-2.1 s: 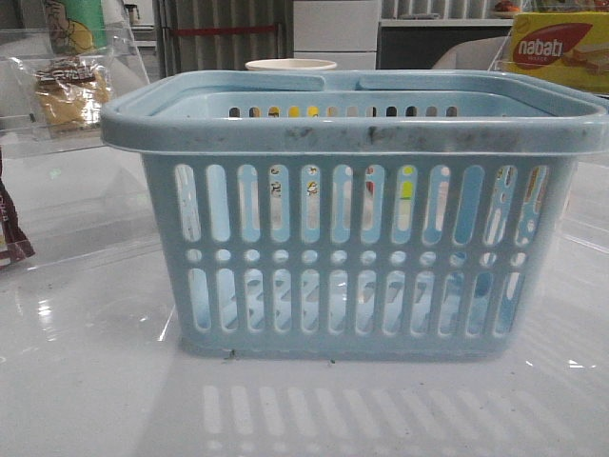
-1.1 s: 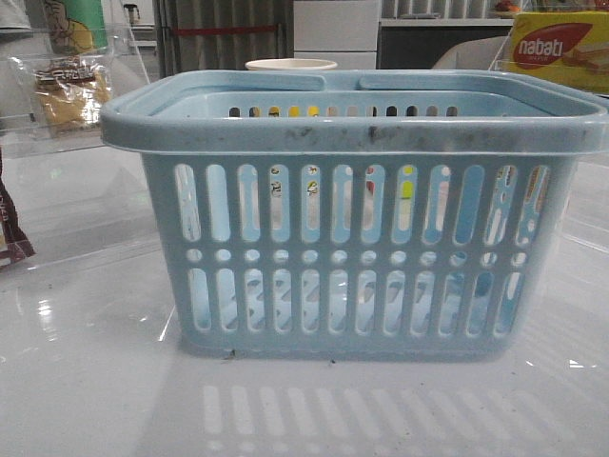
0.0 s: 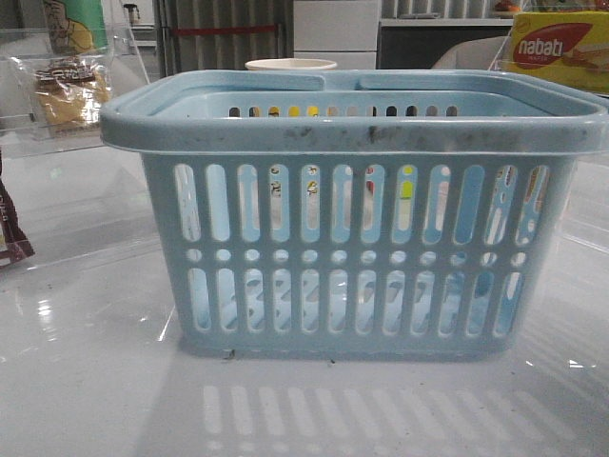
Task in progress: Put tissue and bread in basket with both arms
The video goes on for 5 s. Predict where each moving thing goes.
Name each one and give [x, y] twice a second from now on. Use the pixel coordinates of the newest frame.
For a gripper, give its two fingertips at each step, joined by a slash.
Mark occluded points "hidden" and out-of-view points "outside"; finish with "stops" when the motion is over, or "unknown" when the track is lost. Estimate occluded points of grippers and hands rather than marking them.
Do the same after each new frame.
black tissue pack: hidden hidden hidden hidden hidden hidden hidden [373, 85] [439, 292] [448, 307] [448, 307]
right gripper: outside outside outside outside outside outside outside [371, 101]/[404, 101] [353, 83]/[419, 82] outside [582, 47]/[607, 47]

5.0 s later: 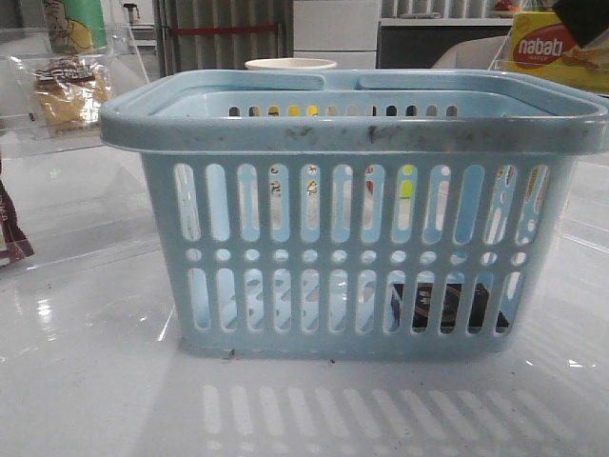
bread in clear wrapper: [67, 93] [67, 93] [67, 93] [68, 91] [70, 87] hidden hidden [288, 100] [287, 219] [286, 251] [286, 251]
left gripper: outside [16, 65]/[0, 76] [61, 76]/[5, 87] [68, 76]/[19, 86] [60, 68]/[37, 75] outside outside [272, 72]/[249, 79] outside outside outside

